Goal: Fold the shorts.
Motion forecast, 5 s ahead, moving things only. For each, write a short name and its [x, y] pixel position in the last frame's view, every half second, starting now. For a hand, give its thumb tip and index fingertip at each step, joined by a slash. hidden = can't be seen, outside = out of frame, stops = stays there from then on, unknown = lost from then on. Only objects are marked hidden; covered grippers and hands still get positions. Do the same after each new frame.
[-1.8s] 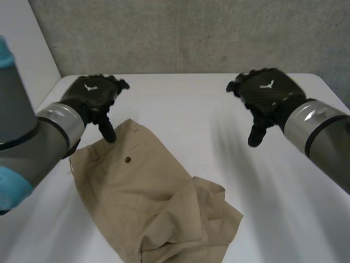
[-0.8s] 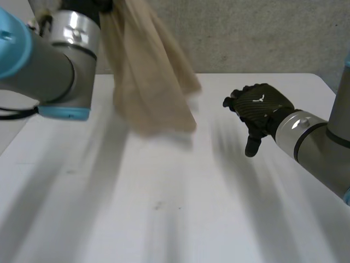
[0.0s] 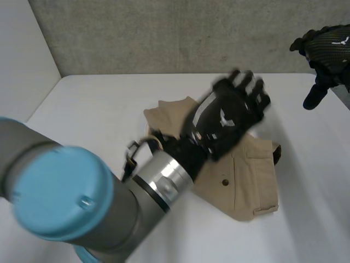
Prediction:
khaki shorts: [219, 156] [219, 153] [219, 150] [225, 146] [231, 145] [230, 146] [226, 147] [225, 151] [183, 55] [176, 120] [182, 163]
left robot hand: [253, 125]/[267, 101] [205, 132]/[220, 104] [157, 139]/[172, 108] [143, 141]/[156, 108] [142, 135]/[149, 123] [145, 132]/[151, 119] [149, 131]/[154, 109] [147, 119]/[153, 110] [77, 7]/[82, 0] [92, 125]/[97, 116] [91, 177]/[100, 148]
right robot hand: [308, 106]/[291, 49] [277, 114]/[265, 76] [246, 122]/[239, 103] [244, 119]/[235, 101] [246, 112]/[236, 92] [240, 104]/[231, 85] [233, 97]/[224, 79] [230, 96]/[220, 79] [261, 0]/[254, 0] [238, 135]/[229, 121] [253, 210]/[218, 172]

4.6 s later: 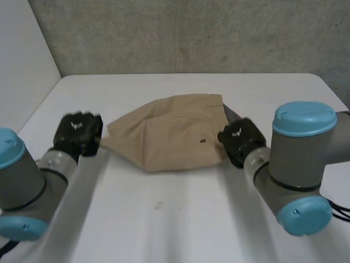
khaki shorts: [175, 133] [183, 170] [183, 170] [183, 168] [183, 166] [179, 166] [169, 167] [176, 141] [179, 155] [176, 155] [175, 148]
left robot hand: [95, 149]/[100, 139] [90, 184]/[101, 150] [97, 177]/[107, 140] [99, 182]/[107, 155] [102, 188]/[108, 170] [95, 166]/[100, 154] [74, 104]/[78, 90] [97, 93]/[99, 80] [112, 143]/[122, 95] [129, 182]/[138, 155] [115, 162]/[120, 147]
right robot hand: [234, 162]/[224, 146] [258, 222]/[217, 178] [240, 158]/[226, 120] [245, 179]/[230, 146] [250, 199]/[234, 172] [260, 185]/[245, 164] [276, 120]/[266, 105] [250, 98]/[244, 85] [263, 146]/[253, 100] [242, 205]/[229, 162] [223, 180]/[217, 168]

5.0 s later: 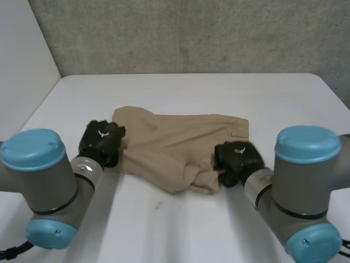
khaki shorts: [175, 148] [171, 153] [167, 159] [167, 147] [167, 135] [166, 128] [166, 127] [166, 124] [183, 137] [188, 143] [189, 146]
left robot hand: [115, 162]/[120, 147] [103, 142]/[108, 128] [91, 122]/[96, 110] [106, 148]/[112, 127] [121, 175]/[128, 143] [126, 181]/[132, 147] [115, 161]/[119, 141] [107, 149]/[111, 140] [78, 133]/[83, 120] [111, 169]/[119, 140] [108, 172]/[116, 146]
right robot hand: [223, 180]/[217, 168] [247, 159]/[241, 147] [272, 138]/[265, 126] [253, 150]/[244, 130] [235, 162]/[223, 134] [218, 162]/[207, 131] [218, 148]/[211, 128] [220, 136]/[215, 125] [247, 131]/[238, 118] [251, 160]/[243, 145] [253, 168]/[245, 154]

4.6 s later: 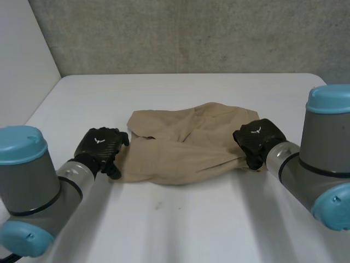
khaki shorts: [189, 144] [189, 146] [189, 148] [190, 152] [193, 156] [198, 160] [202, 164] [108, 146] [78, 138] [90, 137] [90, 137]
left robot hand: [117, 176]/[127, 144] [105, 171]/[113, 146] [93, 165]/[99, 149] [89, 163]/[94, 150] [89, 152]/[93, 140] [88, 126]/[91, 113] [87, 99]/[90, 87] [66, 56]/[69, 42] [64, 29]/[67, 15] [75, 14]/[77, 0] [74, 18]/[77, 2]
right robot hand: [252, 165]/[243, 151] [253, 169]/[246, 155] [255, 173]/[248, 159] [261, 184]/[255, 171] [270, 178]/[264, 165] [278, 139]/[271, 127] [286, 100]/[279, 89] [266, 110]/[258, 73] [225, 134]/[213, 89] [170, 167]/[153, 127] [200, 175]/[189, 138]

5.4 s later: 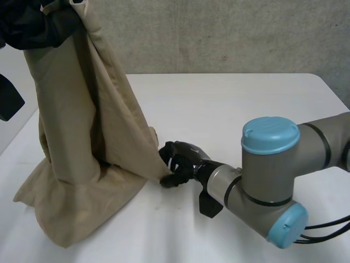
khaki shorts: [90, 137] [160, 129] [180, 167] [180, 147] [181, 136] [183, 142] [184, 147] [187, 159] [190, 176] [192, 193] [192, 192]
left robot hand: [75, 18]/[78, 2] [60, 45]/[62, 28] [99, 124]/[102, 112] [96, 138]/[99, 125] [95, 152]/[98, 139] [97, 167]/[101, 154] [99, 183]/[105, 169] [109, 176]/[117, 158] [125, 154]/[136, 128] [141, 131]/[155, 99] [155, 131]/[164, 114]
right robot hand: [164, 182]/[164, 162] [267, 90]/[254, 70] [255, 121]/[238, 102] [252, 149]/[240, 133] [250, 168]/[241, 154] [249, 176]/[241, 161] [248, 183]/[241, 168] [252, 188]/[241, 165] [258, 190]/[240, 155] [265, 192]/[240, 145] [263, 200]/[239, 154]

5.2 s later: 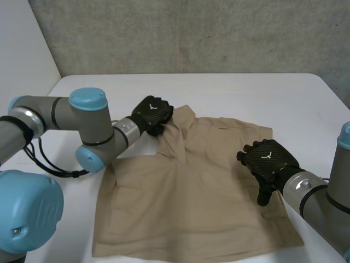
khaki shorts: [191, 192] [178, 185] [177, 185] [177, 185] [176, 184] [175, 184] [173, 182] [167, 179] [164, 178] stops
left robot hand: [160, 130]/[167, 120] [116, 142]/[129, 118] [126, 136]/[136, 118] [132, 131]/[140, 116] [119, 129]/[129, 111] [107, 128]/[118, 106] [103, 122]/[113, 101] [110, 109]/[117, 95] [112, 137]/[120, 116] [110, 193]/[124, 154] [109, 226]/[126, 177]
right robot hand: [262, 203]/[239, 157] [261, 204]/[238, 160] [261, 207]/[237, 163] [260, 209]/[237, 165] [260, 210]/[237, 165] [260, 210]/[236, 164] [260, 209]/[236, 164] [259, 209]/[237, 164] [259, 204]/[239, 166] [258, 196]/[241, 168] [257, 192]/[242, 169]

